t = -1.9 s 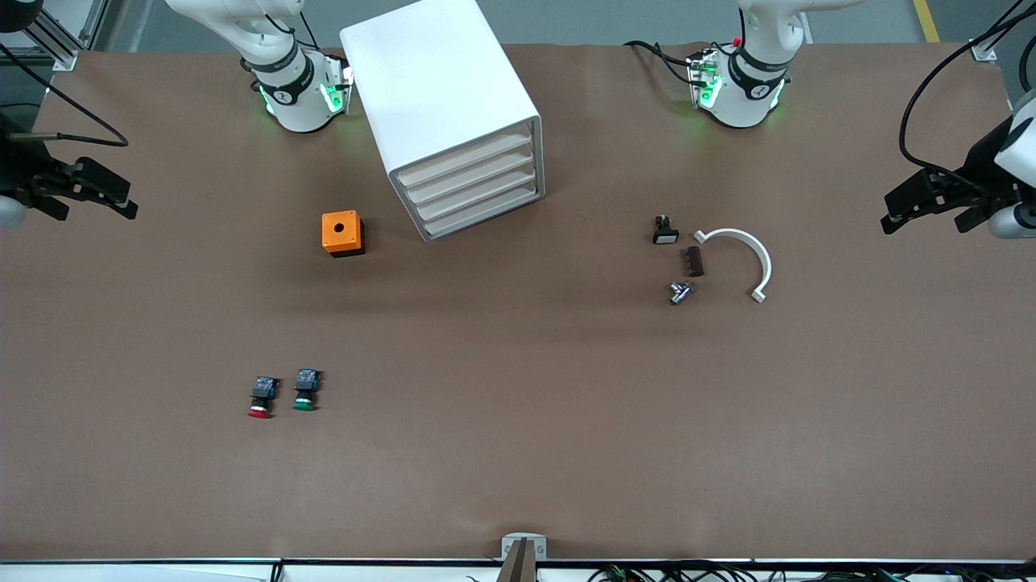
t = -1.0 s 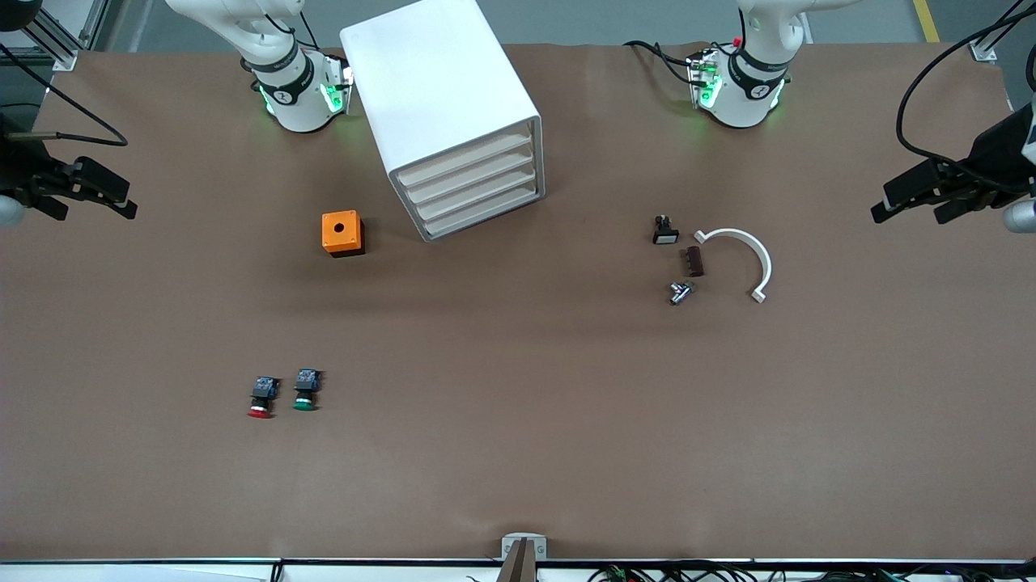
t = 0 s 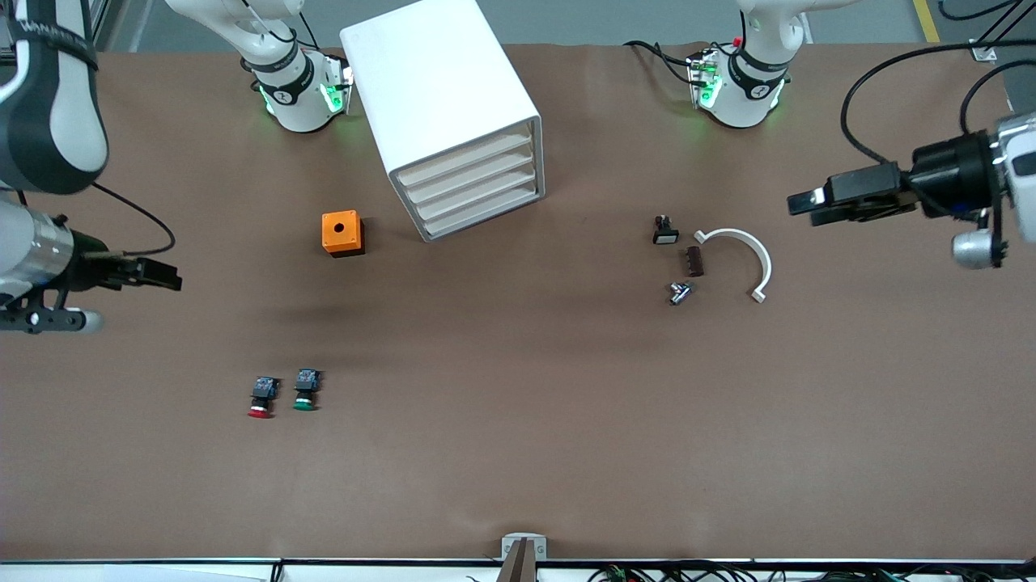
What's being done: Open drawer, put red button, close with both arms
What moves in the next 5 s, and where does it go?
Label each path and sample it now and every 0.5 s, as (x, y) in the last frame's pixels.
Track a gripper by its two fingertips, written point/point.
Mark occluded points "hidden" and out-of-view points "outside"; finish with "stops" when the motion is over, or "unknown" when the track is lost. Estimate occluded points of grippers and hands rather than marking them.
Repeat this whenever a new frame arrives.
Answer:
red push button: (264, 396) (264, 396) (264, 396) (264, 396) (264, 396) (264, 396) (265, 396) (255, 387) (235, 358) (219, 331) (205, 310)
robot's left gripper: (789, 207)/(809, 218) (665, 240)/(689, 228) (565, 256)/(597, 222) (532, 271)/(559, 227) (514, 271)/(532, 224) (510, 249)/(521, 206) (521, 235)/(525, 198) (515, 221)/(515, 190) (505, 200)/(504, 179) (501, 190)/(500, 175) (494, 178)/(493, 163)
robot's right gripper: (122, 283)/(177, 283) (186, 334)/(233, 341) (229, 363)/(272, 371) (241, 375)/(281, 383) (246, 379)/(284, 386) (253, 384)/(281, 389) (259, 387)/(276, 390) (252, 374)/(270, 379) (241, 344)/(259, 352) (203, 288)/(223, 299) (193, 269)/(213, 281)

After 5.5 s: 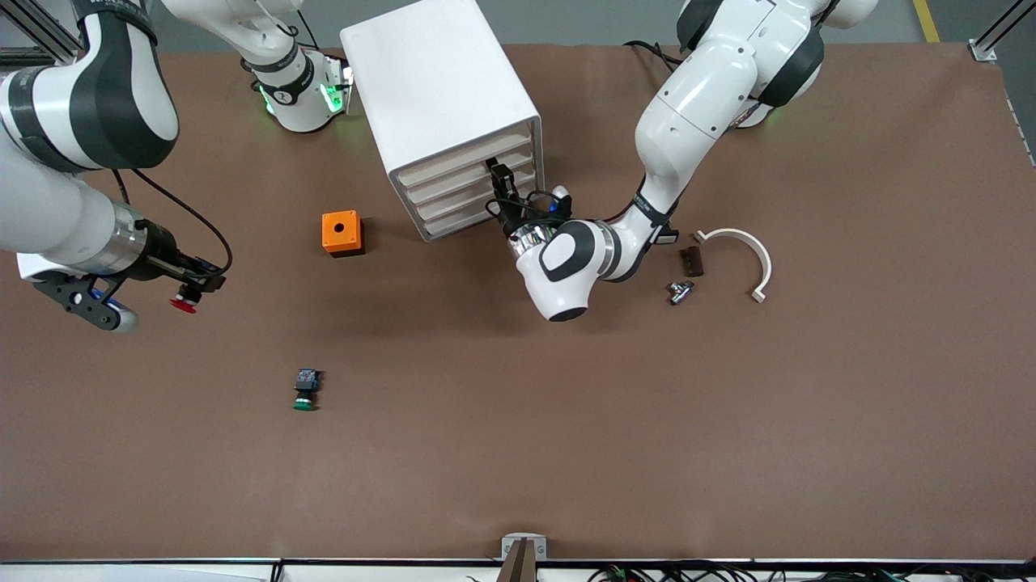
red push button: (191, 289) (201, 288) (212, 288) (224, 286) (285, 276) (375, 251) (455, 232) (493, 220) (508, 213) (515, 208) (516, 207)
white cabinet drawer: (444, 121) (444, 121) (458, 151) (472, 180) (482, 199) stops
robot's left gripper: (489, 164)/(488, 158) (489, 164)/(489, 161) (500, 187)/(499, 184) (513, 214)/(512, 211) (526, 232)/(526, 228) (533, 252)/(536, 230) (538, 282)/(552, 245) (552, 306)/(573, 264) (578, 323)/(607, 286) (594, 344)/(629, 313) (590, 358)/(629, 329)
robot's right gripper: (199, 269)/(219, 281) (208, 269)/(228, 281) (222, 267)/(242, 279) (223, 267)/(242, 280) (303, 257)/(319, 273) (389, 232)/(404, 248) (464, 219)/(476, 235) (501, 208)/(511, 224) (519, 200)/(527, 216) (522, 198)/(529, 214) (515, 191)/(535, 225)

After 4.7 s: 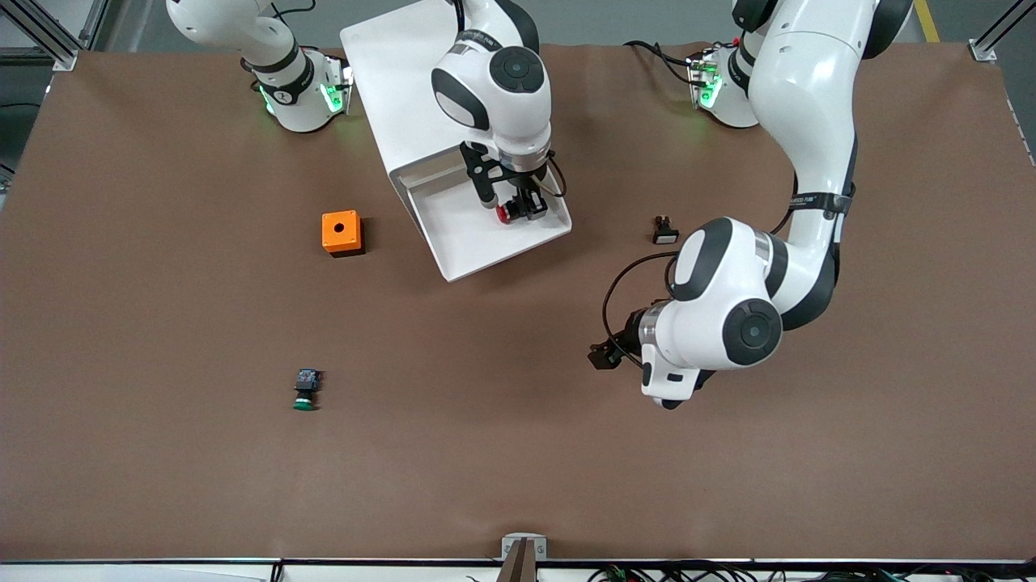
white cabinet drawer: (482, 199) (482, 199) (482, 199) (482, 197) (478, 191) (475, 185) (468, 173) (458, 152) (447, 130) (444, 121) (444, 121)
robot's left gripper: (594, 349)/(631, 319) (587, 357)/(625, 328) (557, 334)/(598, 309) (526, 305)/(568, 284) (510, 284)/(552, 267) (496, 265)/(538, 250) (482, 244)/(525, 232) (471, 226)/(513, 215) (460, 207)/(501, 195) (456, 196)/(496, 182) (455, 196)/(495, 183)
robot's right gripper: (522, 195)/(531, 215) (494, 202)/(522, 236) (381, 246)/(426, 272) (217, 269)/(272, 278) (119, 262)/(180, 261) (82, 259)/(144, 258) (76, 260)/(139, 259) (63, 256)/(129, 255) (67, 248)/(132, 247) (66, 238)/(129, 243) (63, 226)/(125, 231)

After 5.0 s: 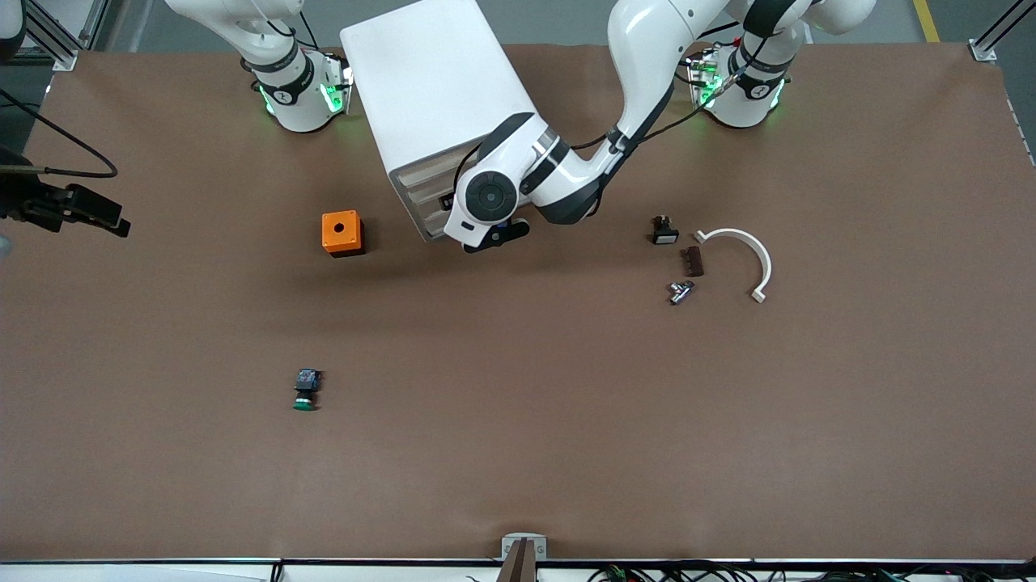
robot's left gripper: (454, 197)/(495, 183) (463, 220)/(505, 203) (484, 247)/(526, 225) (511, 271)/(552, 246) (560, 295)/(602, 267) (644, 274)/(695, 256) (740, 257)/(795, 248) (805, 238)/(862, 232) (824, 256)/(883, 249) (835, 259)/(896, 252) (849, 252)/(912, 246)
robot's right gripper: (63, 225)/(125, 230) (66, 213)/(128, 217) (70, 203)/(131, 207) stops

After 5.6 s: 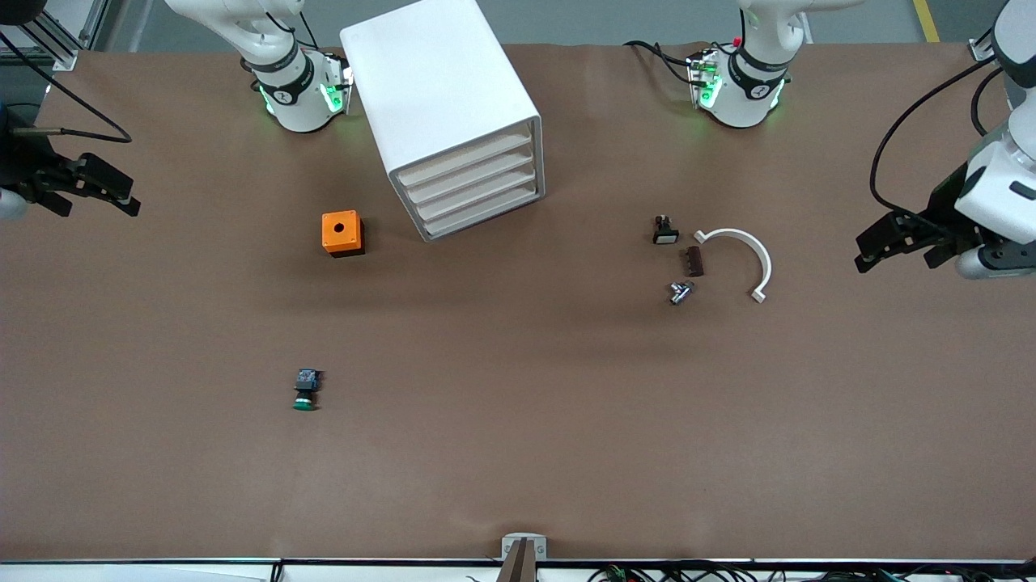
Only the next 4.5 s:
robot's left gripper: (861, 269)/(925, 264) (864, 300)/(927, 295) (864, 283)/(929, 280) (850, 270)/(912, 267) (853, 257)/(916, 254) (861, 259)/(924, 255) (876, 251)/(941, 246) (881, 233)/(947, 228) stops

